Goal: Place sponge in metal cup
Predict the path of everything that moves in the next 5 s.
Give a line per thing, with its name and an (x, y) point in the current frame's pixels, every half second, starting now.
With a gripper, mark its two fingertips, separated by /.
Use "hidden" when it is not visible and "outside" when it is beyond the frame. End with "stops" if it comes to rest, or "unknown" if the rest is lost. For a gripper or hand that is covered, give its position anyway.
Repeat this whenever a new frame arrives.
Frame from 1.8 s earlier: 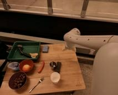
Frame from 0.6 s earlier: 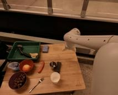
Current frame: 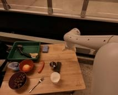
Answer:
robot's right gripper: (64, 50)/(76, 51) (64, 50)/(76, 50) (58, 48)/(70, 46) (49, 46)/(60, 43) (49, 46)/(59, 43) (49, 46)/(60, 45) (46, 46)/(56, 45) (42, 46)/(52, 45) (43, 46)/(53, 46) (44, 47)/(54, 47) (45, 47)/(54, 47)

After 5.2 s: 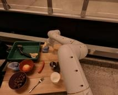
blue sponge: (46, 49) (46, 49) (44, 49) (45, 49) (46, 47) (50, 48) (51, 50) (51, 51) (49, 53) (47, 57) (47, 58)
robot's right gripper: (45, 47)/(54, 47) (43, 47)/(52, 48) (44, 48)/(48, 48) (46, 48)/(48, 48) (48, 44)/(49, 44) (51, 44)/(53, 44) (53, 48)/(55, 48) (53, 48)/(55, 48) (51, 50)/(53, 50) (49, 54)/(50, 54) (49, 55)/(51, 55)

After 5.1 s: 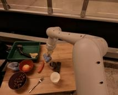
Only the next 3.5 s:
blue sponge: (47, 58) (49, 58) (52, 59) (53, 62) (53, 63) stops
robot's right gripper: (49, 55)/(51, 55) (51, 55)/(52, 55) (54, 57)/(56, 56) (53, 59)/(59, 59) (50, 60)/(62, 60) (50, 60)/(62, 60) (50, 56)/(62, 56) (55, 54)/(68, 54)

